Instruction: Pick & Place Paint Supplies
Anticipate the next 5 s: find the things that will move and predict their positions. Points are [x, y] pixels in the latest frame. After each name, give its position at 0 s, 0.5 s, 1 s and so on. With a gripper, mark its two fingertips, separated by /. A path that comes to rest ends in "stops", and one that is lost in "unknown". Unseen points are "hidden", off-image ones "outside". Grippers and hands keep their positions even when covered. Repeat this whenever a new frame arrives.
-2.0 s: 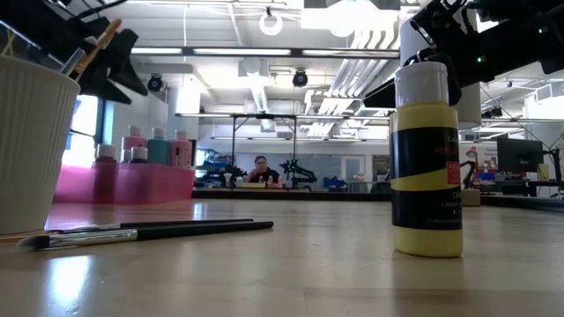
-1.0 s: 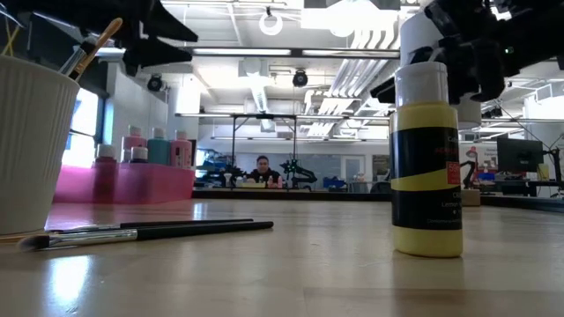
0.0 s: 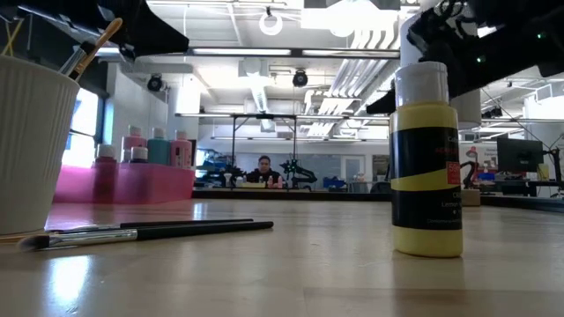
yellow paint bottle: [426, 160] [426, 160] [426, 160] [426, 160] [402, 163] [366, 168] [335, 172] [320, 176] stops
robot's left gripper: [190, 46]/[191, 41] [188, 52]/[189, 48] [188, 52]/[188, 49] [188, 51]/[188, 49] [186, 58]/[186, 57] [186, 58]/[186, 56] [186, 58]/[186, 56] [186, 58]/[186, 56] [186, 59]/[185, 57] [186, 58]/[186, 56] [196, 60]/[194, 56]
robot's right gripper: [367, 111]/[367, 111] [417, 133]/[417, 133] [451, 144]/[451, 144] [539, 235]/[539, 235] [433, 210]/[433, 210] [365, 224]/[365, 224] [317, 213]/[317, 213] [299, 212]/[299, 212] [303, 213]/[303, 213] [367, 183]/[367, 183] [380, 155]/[381, 155]

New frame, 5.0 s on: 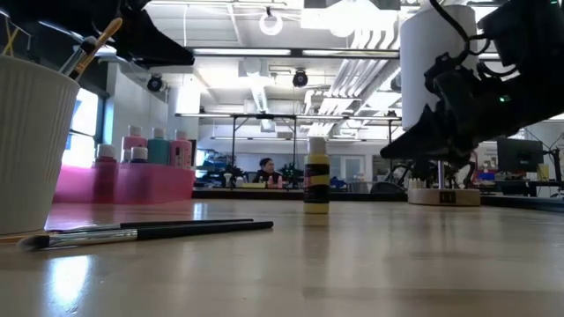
robot's left gripper: [196, 60]/[194, 56] [196, 63]/[196, 59] [196, 64]/[195, 60] [196, 65]/[195, 61] [195, 65]/[195, 61] [197, 62]/[197, 58] [227, 51]/[226, 48] [240, 78]/[239, 76] [249, 84]/[249, 84] [289, 105]/[287, 97] [294, 123]/[293, 114]
robot's right gripper: [380, 155]/[381, 155] [370, 144]/[370, 144] [366, 118]/[366, 118] [364, 109]/[364, 109] stops

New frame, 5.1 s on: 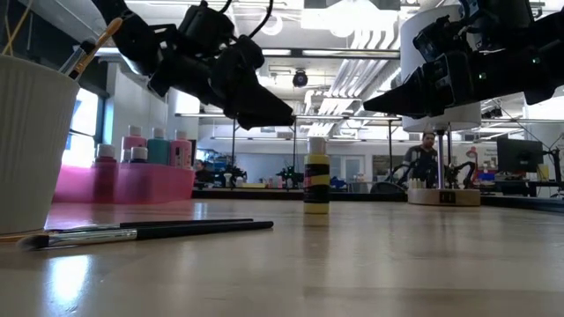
robot's left gripper: [295, 123]/[293, 113] [304, 126]/[302, 118] [321, 145]/[320, 137] [324, 146]/[323, 136] [326, 144]/[326, 135] [326, 144]/[326, 135] [324, 147]/[324, 138] stops

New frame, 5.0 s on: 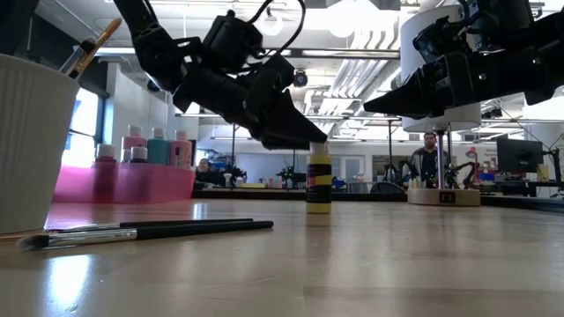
yellow paint bottle: [319, 176] [319, 176] [319, 176] [319, 176] [319, 176] [319, 176] [319, 176] [320, 176] [319, 176] [320, 175] [316, 165]
robot's left gripper: [325, 147]/[327, 140] [328, 153]/[331, 146] [332, 155]/[334, 147] [332, 154]/[334, 146] [331, 155]/[335, 148] [331, 156]/[334, 149] [331, 155]/[333, 149] [332, 154]/[333, 149] [330, 157]/[332, 153] [331, 155]/[334, 150] [333, 149]/[336, 144]

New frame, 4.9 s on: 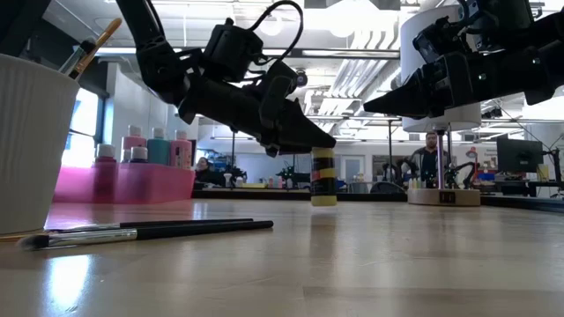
yellow paint bottle: [323, 169] [291, 150] [259, 130] [209, 114] [170, 114] [155, 119] [146, 126] [140, 138] [135, 151] [131, 162] [132, 169]
robot's left gripper: [333, 149]/[336, 144] [323, 150]/[325, 144] [282, 127]/[286, 122] [217, 91]/[222, 88] [169, 106]/[176, 104] [162, 108]/[168, 104] [154, 114]/[161, 110] [145, 116]/[152, 114] [137, 130]/[146, 128] [135, 145]/[146, 144] [137, 150]/[148, 149]

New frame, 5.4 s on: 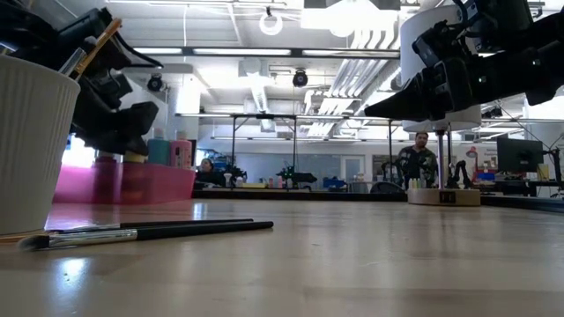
robot's left gripper: [137, 153]/[148, 152] [133, 153]/[153, 152] [161, 114]/[178, 115] [176, 85]/[192, 85] [183, 94]/[196, 91] [184, 92]/[197, 89] [171, 85]/[174, 85] [184, 50]/[184, 50] [172, 37]/[172, 37] [161, 29]/[161, 28] [160, 27]/[159, 27]

